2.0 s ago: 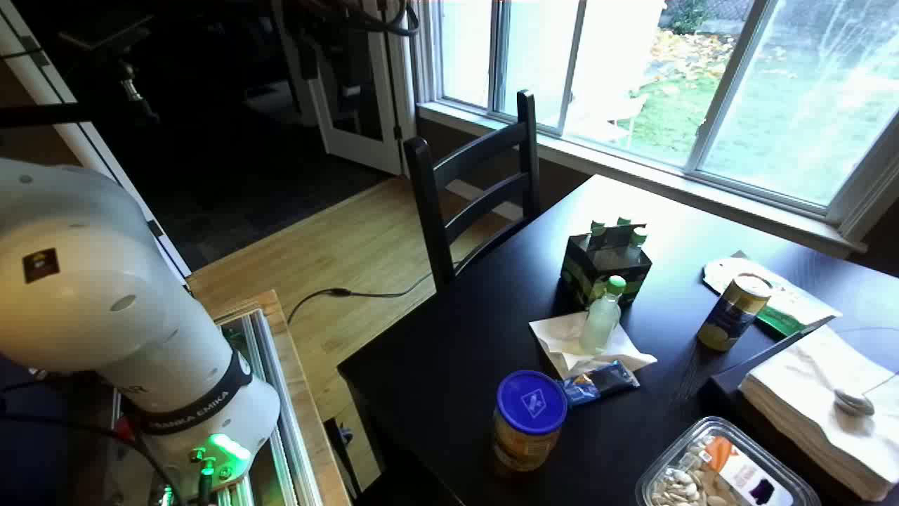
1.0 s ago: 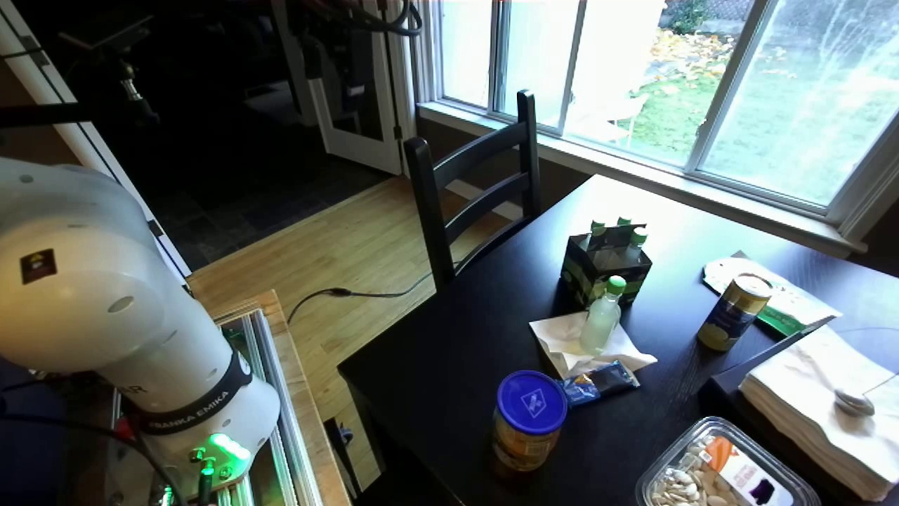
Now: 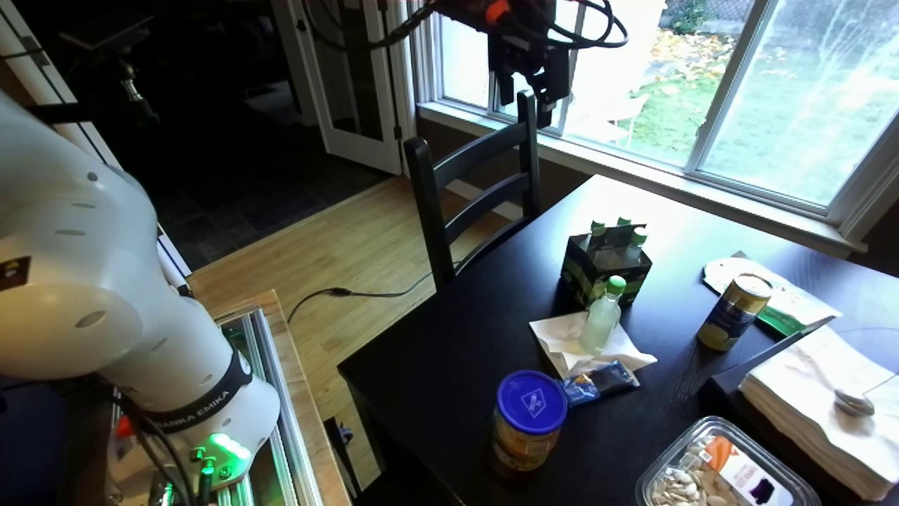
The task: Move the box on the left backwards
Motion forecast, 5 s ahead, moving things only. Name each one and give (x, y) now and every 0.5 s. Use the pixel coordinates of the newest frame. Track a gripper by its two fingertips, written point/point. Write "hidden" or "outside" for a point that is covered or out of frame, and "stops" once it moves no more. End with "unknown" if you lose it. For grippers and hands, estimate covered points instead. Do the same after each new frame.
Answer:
gripper: (543, 125)/(509, 105) (584, 140)/(552, 122) (587, 141)/(555, 122) (620, 182)/(587, 155) (624, 214)/(591, 185) (621, 219)/(603, 203) (620, 225)/(609, 215) (623, 232)/(612, 222) (624, 231)/(615, 223) (619, 235)/(615, 231) (618, 224)/(617, 224)

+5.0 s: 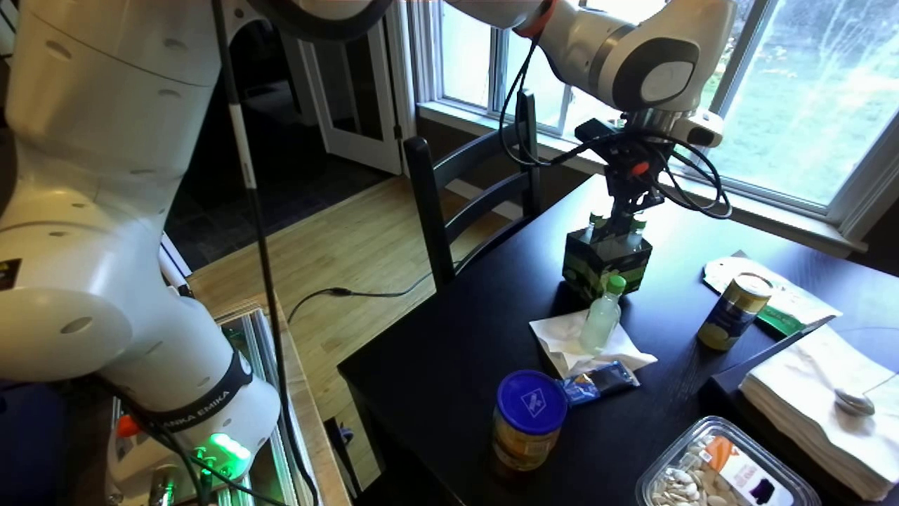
black and green bottle carrier box: (607, 257) (603, 242) (586, 239) (549, 255) (520, 271) (516, 274) (506, 283) (494, 295) (482, 306) (462, 320) (450, 329)
gripper: (618, 224)/(617, 224) (616, 206)/(616, 205) (601, 202)/(600, 201) (563, 218)/(562, 217) (531, 232)/(531, 231) (525, 232)/(525, 231) (521, 251)/(520, 250) (504, 262)/(503, 261) (487, 269)/(487, 268) (461, 285)/(461, 284) (454, 290)/(453, 289)

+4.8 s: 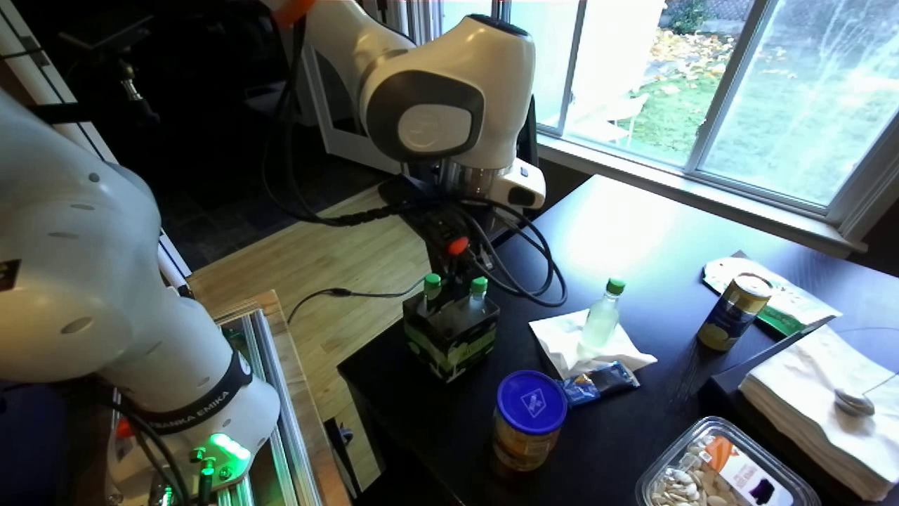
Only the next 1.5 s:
gripper: (456, 289)/(455, 288) (458, 293)/(448, 285) (481, 255)/(449, 232) (585, 160)/(537, 139)

